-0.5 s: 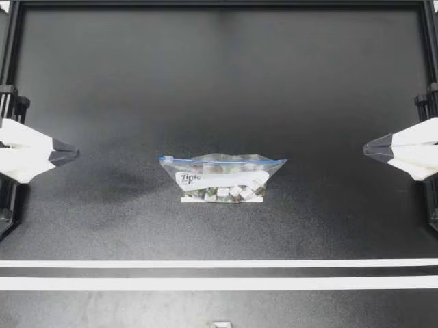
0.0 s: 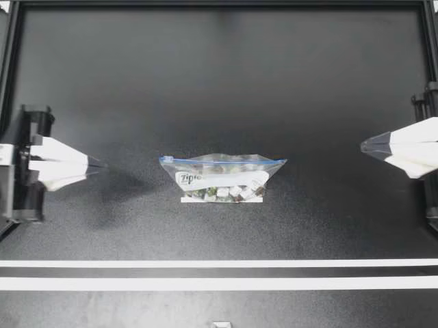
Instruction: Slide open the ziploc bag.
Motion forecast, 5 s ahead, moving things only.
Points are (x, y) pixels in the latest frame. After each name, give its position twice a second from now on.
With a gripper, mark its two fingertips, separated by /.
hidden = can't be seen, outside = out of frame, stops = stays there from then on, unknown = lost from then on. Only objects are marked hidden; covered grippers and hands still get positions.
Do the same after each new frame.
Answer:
robot's left gripper: (94, 157)/(94, 157) (118, 156)/(118, 158) (136, 141)/(139, 169) (159, 141)/(162, 169) (167, 152)/(168, 165) (168, 158)/(168, 159) (168, 158)/(168, 159) (167, 159)/(167, 160) (165, 160)/(165, 160) stops
robot's right gripper: (370, 142)/(370, 142) (298, 123)/(298, 123) (223, 141)/(226, 113) (176, 159)/(179, 120) (173, 167)/(175, 130) (173, 178)/(174, 142) (175, 171)/(176, 150) (184, 164)/(184, 157) (203, 163)/(203, 156) (233, 162)/(233, 155) (269, 158)/(269, 152)

